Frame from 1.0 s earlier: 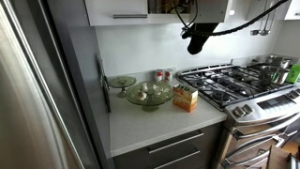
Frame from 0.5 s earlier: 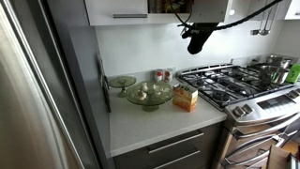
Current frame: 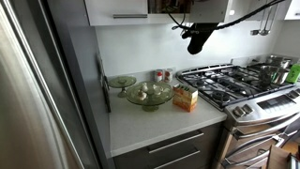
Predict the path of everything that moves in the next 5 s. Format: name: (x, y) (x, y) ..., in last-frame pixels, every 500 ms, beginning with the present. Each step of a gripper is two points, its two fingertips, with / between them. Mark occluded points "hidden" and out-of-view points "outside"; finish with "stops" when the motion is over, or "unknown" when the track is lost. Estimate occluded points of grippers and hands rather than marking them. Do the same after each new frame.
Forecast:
gripper: (171, 6)/(171, 6) (169, 10)/(169, 10) (167, 10)/(167, 10) (165, 10)/(165, 9) (164, 11)/(165, 8) (165, 12)/(167, 0) (167, 13)/outside (169, 8)/outside (170, 0)/outside outside outside

